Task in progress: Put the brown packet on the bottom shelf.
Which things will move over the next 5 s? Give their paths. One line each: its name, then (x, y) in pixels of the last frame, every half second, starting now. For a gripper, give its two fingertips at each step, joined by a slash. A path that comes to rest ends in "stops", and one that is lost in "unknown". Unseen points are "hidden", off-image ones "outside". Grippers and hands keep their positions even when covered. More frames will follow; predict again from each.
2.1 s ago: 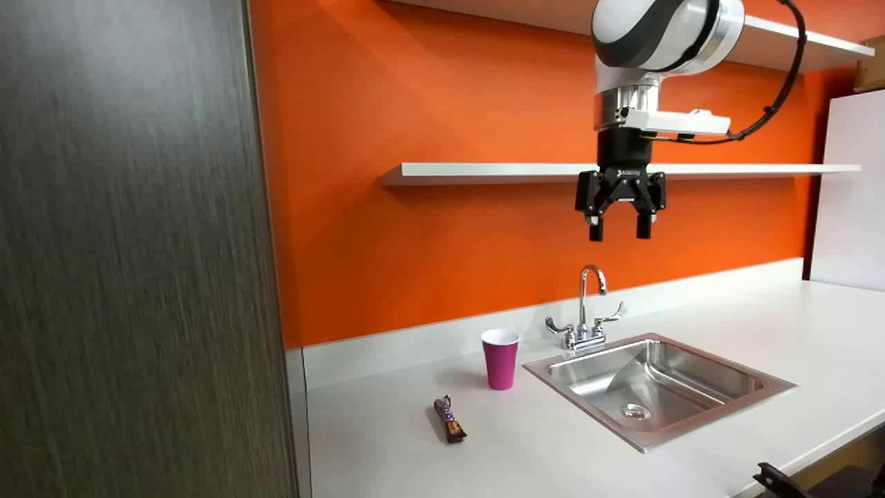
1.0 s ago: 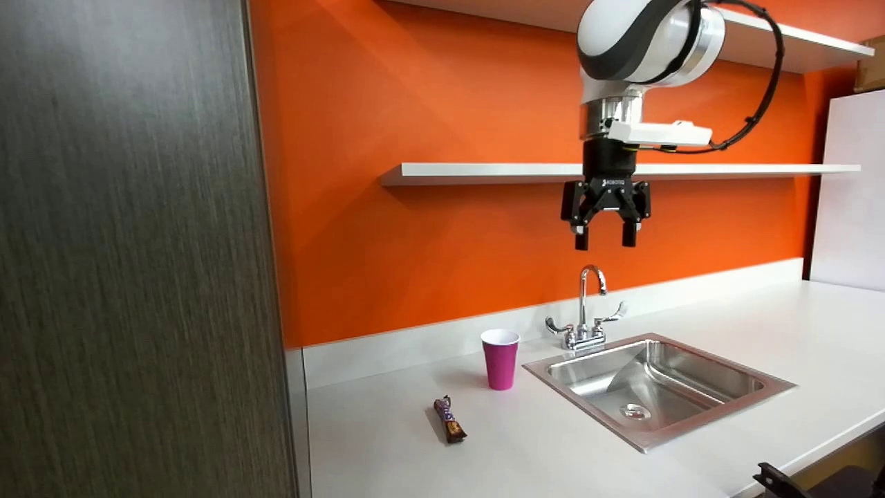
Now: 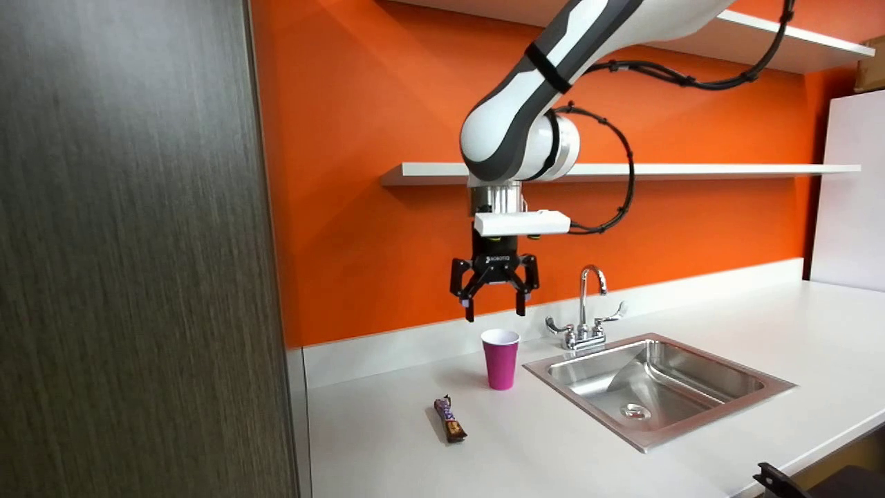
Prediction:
gripper: (519, 313)/(474, 320) (491, 353)/(447, 360) (483, 375)/(440, 384) (480, 397)/(437, 408) (477, 404)/(435, 415) (474, 409)/(432, 420) (474, 410)/(432, 420) (474, 409)/(433, 419) (473, 411)/(435, 421) (462, 419)/(448, 423) (459, 419)/(452, 420)

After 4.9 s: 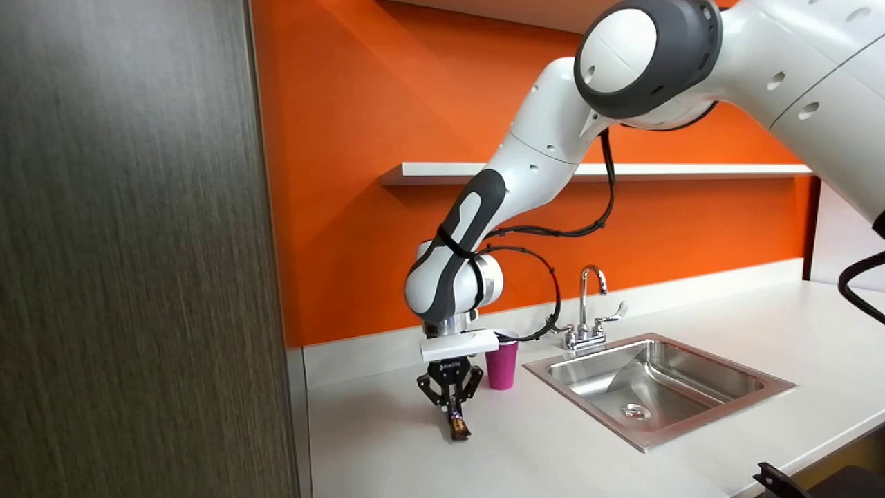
brown snack packet: (458, 419) (460, 398) (487, 389) (510, 359) (515, 272) (510, 195) (496, 150) (478, 139) (469, 145) (466, 154) (465, 159)
gripper: (459, 420)/(452, 421) (463, 400)/(456, 401) (484, 394)/(477, 395) (510, 361)/(503, 362) (517, 273)/(509, 273) (512, 192)/(504, 192) (497, 146)/(489, 145) (478, 136)/(471, 136) (471, 145)/(465, 145) (468, 152)/(461, 153) (477, 154)/(452, 155)

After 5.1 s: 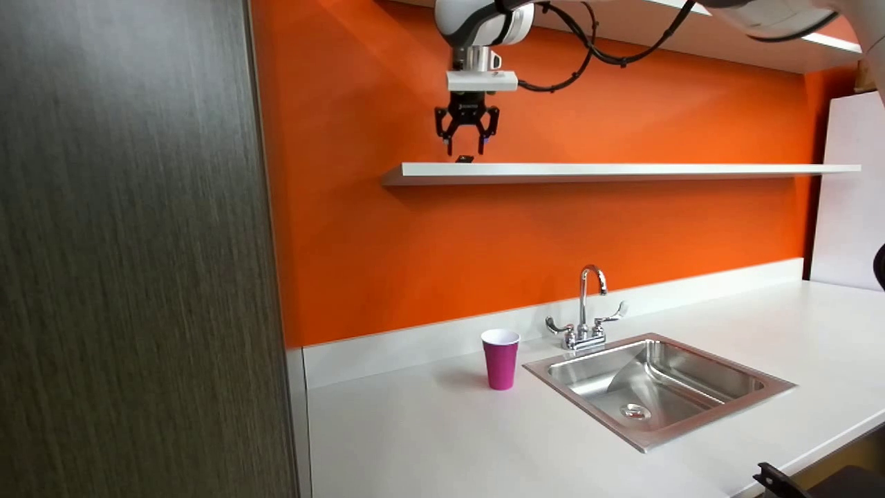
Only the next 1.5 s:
gripper: (479, 153)/(452, 155) (490, 143)/(454, 145) (508, 147)/(469, 149) (539, 175)/(498, 178)

